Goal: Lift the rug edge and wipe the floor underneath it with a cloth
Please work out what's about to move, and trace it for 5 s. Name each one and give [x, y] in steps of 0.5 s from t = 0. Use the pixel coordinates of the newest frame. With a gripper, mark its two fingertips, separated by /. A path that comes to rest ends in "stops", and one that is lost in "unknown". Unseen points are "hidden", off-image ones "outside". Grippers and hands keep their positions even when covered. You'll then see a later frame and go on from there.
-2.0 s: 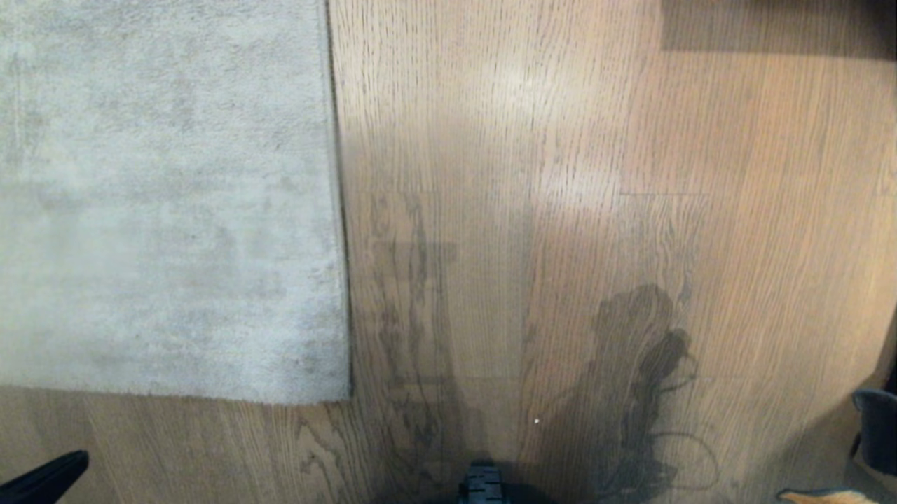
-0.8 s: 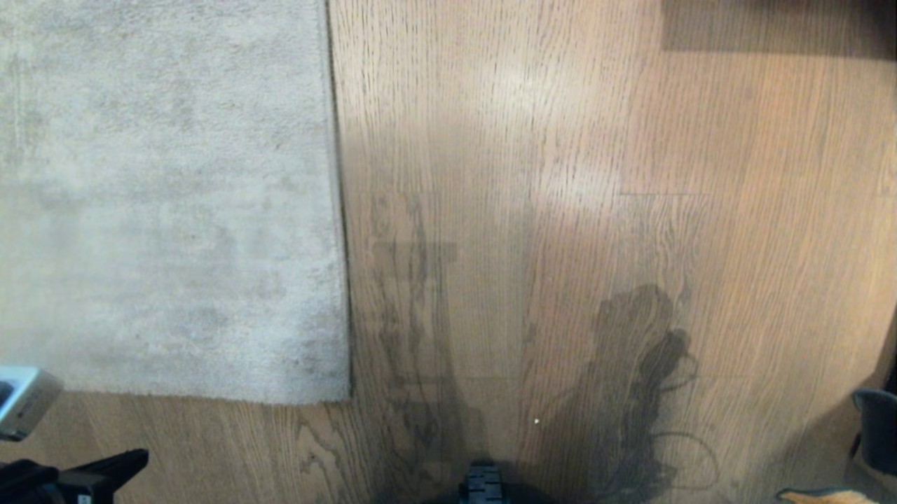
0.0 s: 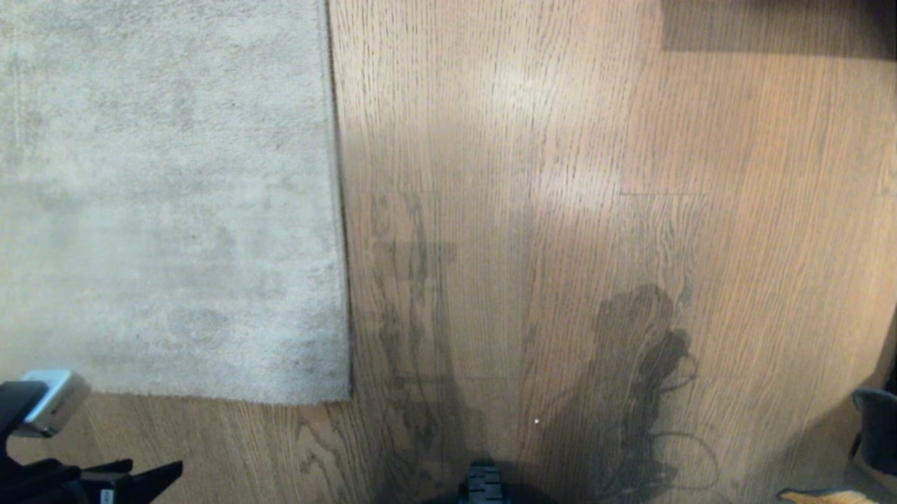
robot's left gripper: [143, 486]/[192, 486] [159, 469]/[229, 475] [205, 396]/[279, 406] [245, 368]/[317, 379] [270, 354]/[338, 364] [284, 343]/[349, 352] [293, 339]/[357, 349] [289, 339]/[352, 352] [269, 331]/[333, 349] [247, 327]/[315, 344] [282, 312]/[349, 322]

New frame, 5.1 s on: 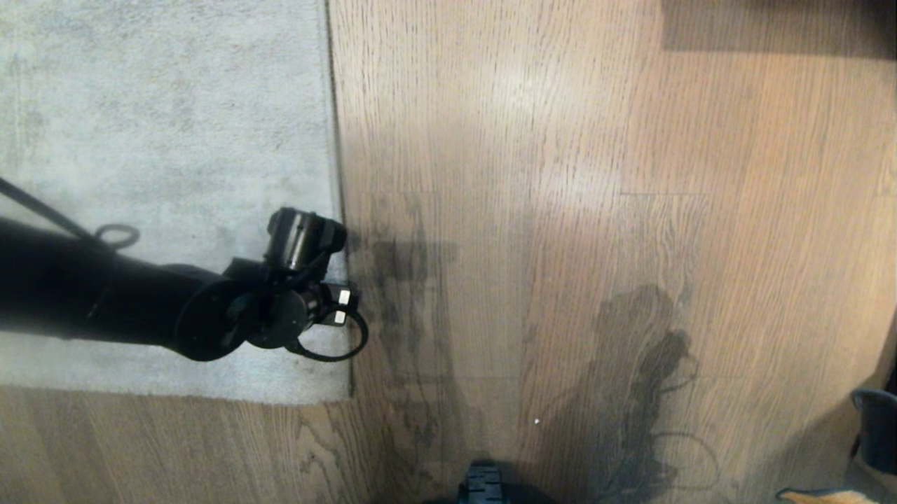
light grey rug: [170, 199] [170, 199] [170, 200] [169, 203] [165, 203] [156, 202] [147, 201] [141, 200] stops
robot's left gripper: [287, 310]/[354, 320] [291, 313]/[355, 326] [273, 315]/[338, 328] [255, 311]/[320, 325] [230, 313]/[300, 329] [199, 314]/[273, 338] [160, 320]/[236, 352] [152, 321]/[228, 357] [140, 330]/[212, 378] [130, 341]/[200, 396] [133, 355]/[203, 408]

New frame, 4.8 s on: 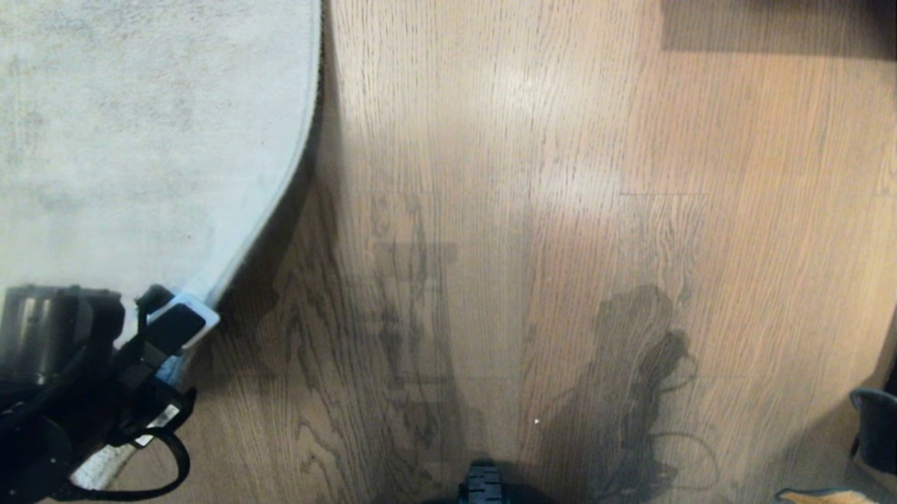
light grey rug: [132, 200] [142, 199] [144, 195] [146, 191] [147, 187] [144, 179] [141, 174] stops
robot's left gripper: [128, 359]/[198, 412] [151, 341]/[220, 388] [171, 348]/[219, 382] [182, 343]/[218, 367] [185, 330]/[222, 352] [169, 316]/[208, 336] [118, 310]/[155, 324] [86, 321]/[104, 326] [80, 323]/[96, 327] [84, 317]/[99, 320] [79, 302]/[94, 305]

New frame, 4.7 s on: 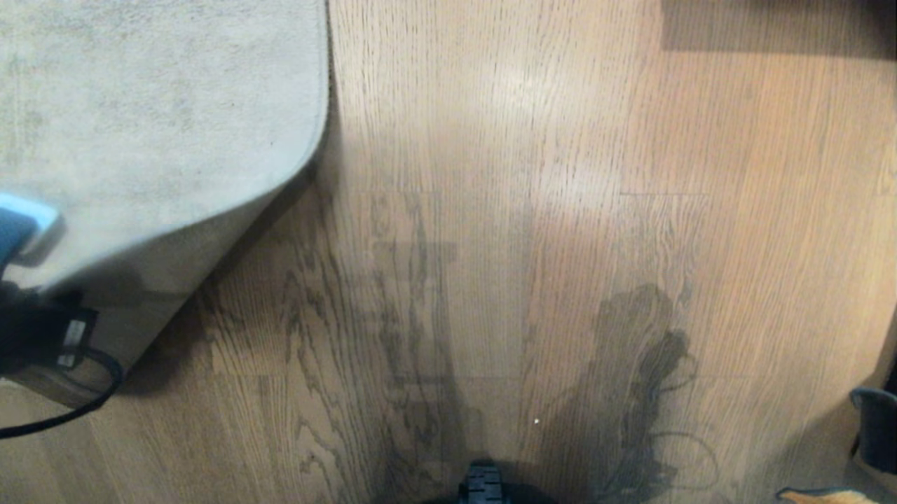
light grey rug: [136, 171] [135, 169] [134, 168] [133, 167] [132, 167] [132, 167] [132, 167] [130, 168] [134, 174] [142, 185] [147, 194]
robot's left gripper: [83, 311]/[98, 315] [82, 300]/[96, 303] [63, 288]/[78, 290] [34, 269]/[50, 271] [33, 271]/[49, 273] [31, 274]/[46, 276] [30, 282]/[46, 284] [30, 287]/[45, 289] [34, 294]/[49, 296] stops

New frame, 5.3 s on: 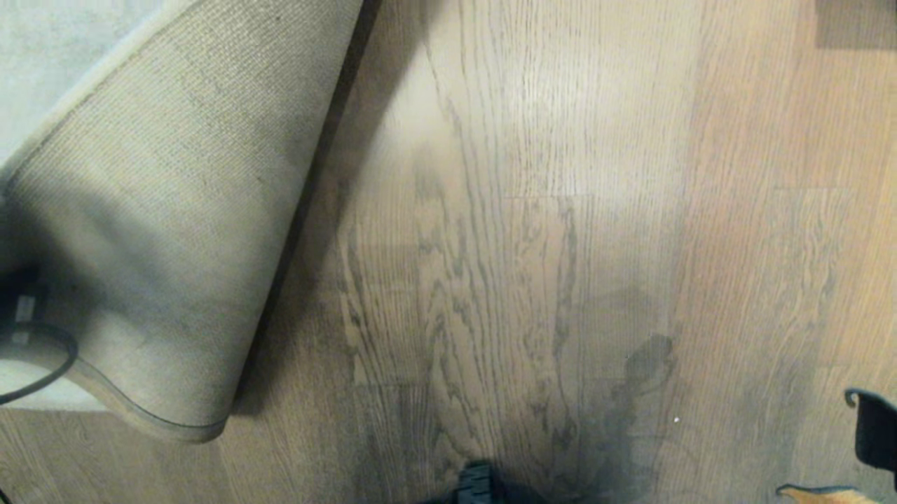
orange and grey cloth: [868, 463] [866, 462] [867, 462] [868, 462] [868, 462] [868, 462] [863, 461] [845, 438] [767, 400] [592, 303] [453, 235]
robot's left gripper: [35, 298]/[48, 300] [44, 307]/[57, 309] [54, 313]/[67, 315] [62, 316]/[75, 319] [74, 317]/[86, 320] [92, 319]/[104, 322] [83, 324]/[96, 327] [85, 339]/[97, 342] [90, 343]/[103, 346] [97, 350]/[109, 353] [91, 356]/[104, 359]
robot's right gripper: outside outside outside outside outside outside outside outside [776, 407]/[783, 393] [578, 299]/[585, 288] [444, 233]/[455, 227]

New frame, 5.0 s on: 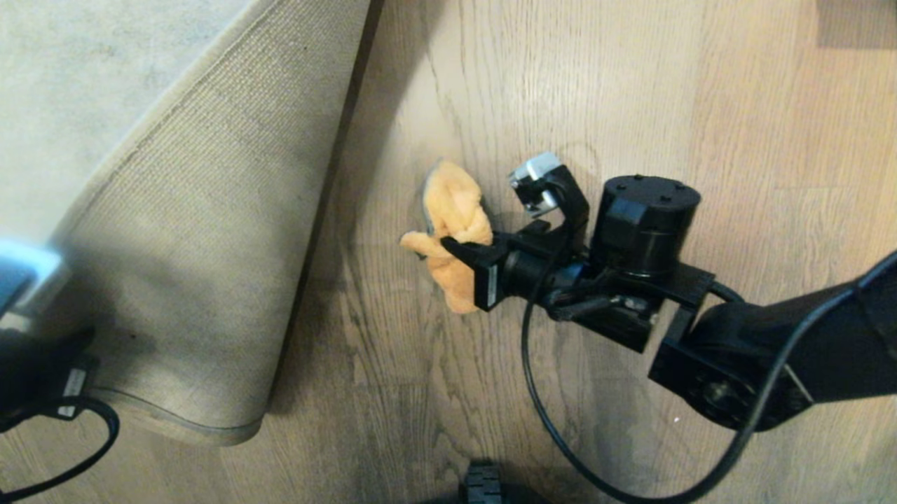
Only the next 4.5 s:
orange and grey cloth: [453, 235] [412, 190] [418, 176] [430, 147] [443, 118] [406, 207] [377, 234] [390, 202] [413, 151] [434, 142]
robot's left gripper: [91, 356]/[104, 359] [100, 359]/[112, 362] [105, 369]/[117, 373] [116, 373]/[127, 377] [120, 372]/[131, 375] [116, 371]/[127, 374] [116, 374]/[127, 378] [118, 377]/[129, 380] [118, 384]/[130, 387] [121, 383]/[132, 387]
robot's right gripper: [444, 233]/[455, 227] [399, 195]/[411, 192] [416, 176]/[427, 174] [461, 133]/[471, 132] [466, 122]/[477, 121] [395, 211]/[406, 208] [361, 238]/[372, 234] [387, 199]/[398, 195] [424, 144]/[435, 141] [442, 132]/[453, 130]

